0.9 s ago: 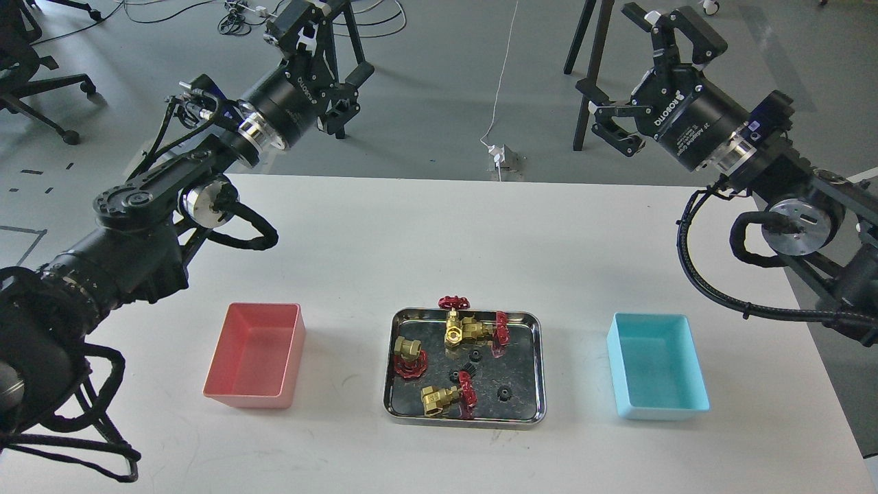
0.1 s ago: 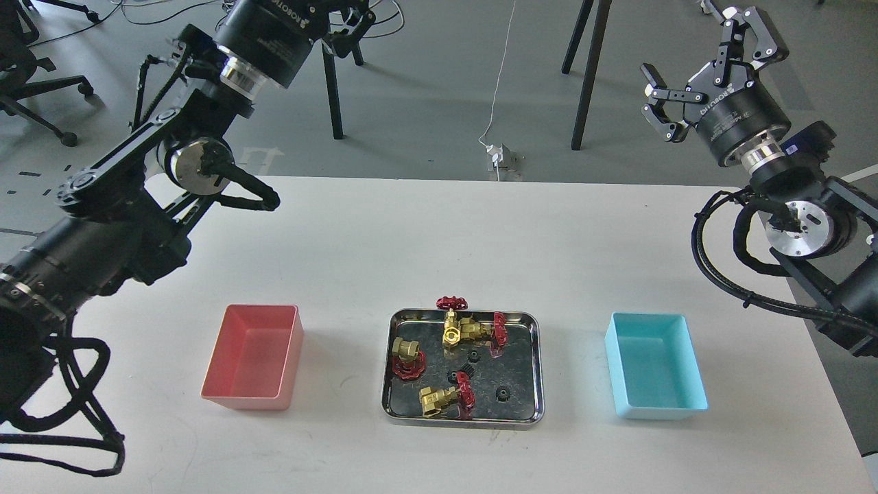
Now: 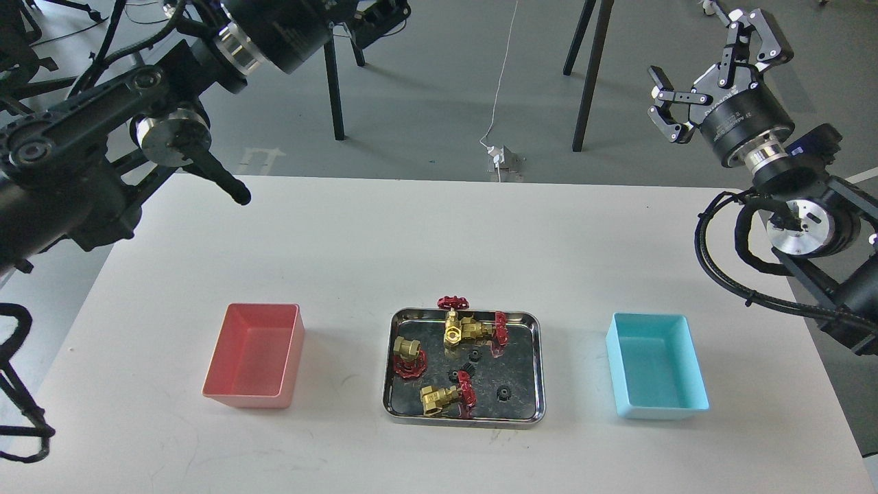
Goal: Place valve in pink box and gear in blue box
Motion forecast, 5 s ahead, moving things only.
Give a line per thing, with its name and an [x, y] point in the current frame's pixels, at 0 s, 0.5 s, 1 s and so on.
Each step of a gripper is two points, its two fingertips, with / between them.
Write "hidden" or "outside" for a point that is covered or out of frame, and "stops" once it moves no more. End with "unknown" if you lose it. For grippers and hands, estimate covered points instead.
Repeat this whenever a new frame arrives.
brass valve with red handwheel: [409, 358] [409, 358] [409, 358] [409, 358] [409, 358] [409, 353] [412, 337] [361, 273] [249, 315] [236, 338] [254, 347]
robot's left gripper: outside [418, 268]/[392, 220] [377, 342]/[363, 292] [416, 360]/[402, 313] [422, 364]/[412, 329] [407, 353]/[400, 331] [406, 338]/[405, 333] [367, 267]/[363, 262] [231, 317]/[227, 311] [229, 337]/[225, 331] [252, 352]/[237, 331]
robot's right gripper: [713, 4]/[654, 63] outside/[653, 16] outside/[629, 56] [673, 2]/[628, 60] [673, 14]/[629, 71] [672, 21]/[629, 76] [673, 30]/[630, 84] outside outside/[625, 24] outside/[645, 35] outside/[652, 46]

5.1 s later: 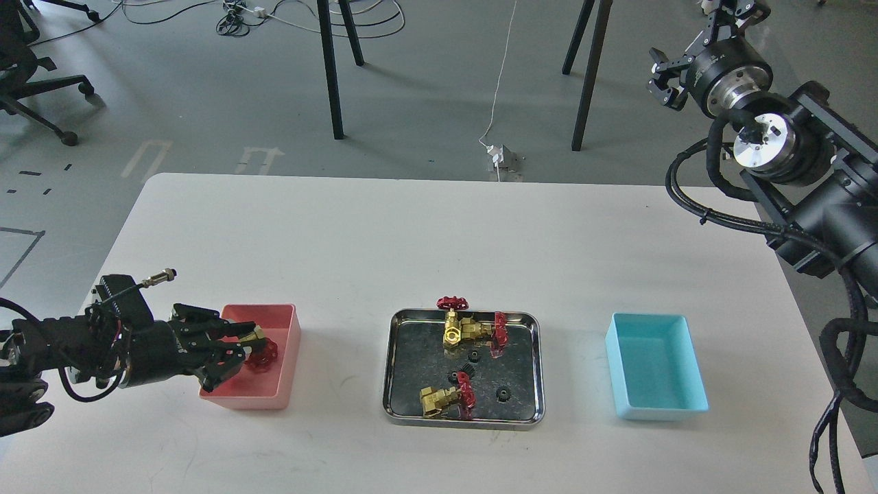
brass valve with red handwheel: [257, 349] [257, 376] stops
small black gear: [503, 394] [503, 394] [503, 394] [503, 394] [503, 394] [503, 394] [503, 394] [503, 394] [518, 355] [631, 326] [628, 380]
robot's left gripper: [255, 351]/[238, 327] [275, 257]/[244, 234] outside outside/[365, 26] outside/[380, 52] [335, 1]/[383, 67] [335, 12]/[382, 76] [336, 16]/[383, 80] [340, 18]/[387, 82] [360, 19]/[407, 83] [363, 6]/[411, 72]
robot's right gripper: outside/[652, 47] outside/[610, 53] [491, 244]/[535, 228] [544, 412]/[556, 376] [499, 401]/[509, 367] [492, 406]/[500, 375] [501, 403]/[506, 383] [503, 394]/[505, 386] [511, 362]/[513, 356] [634, 320]/[638, 314] [620, 334]/[660, 304]

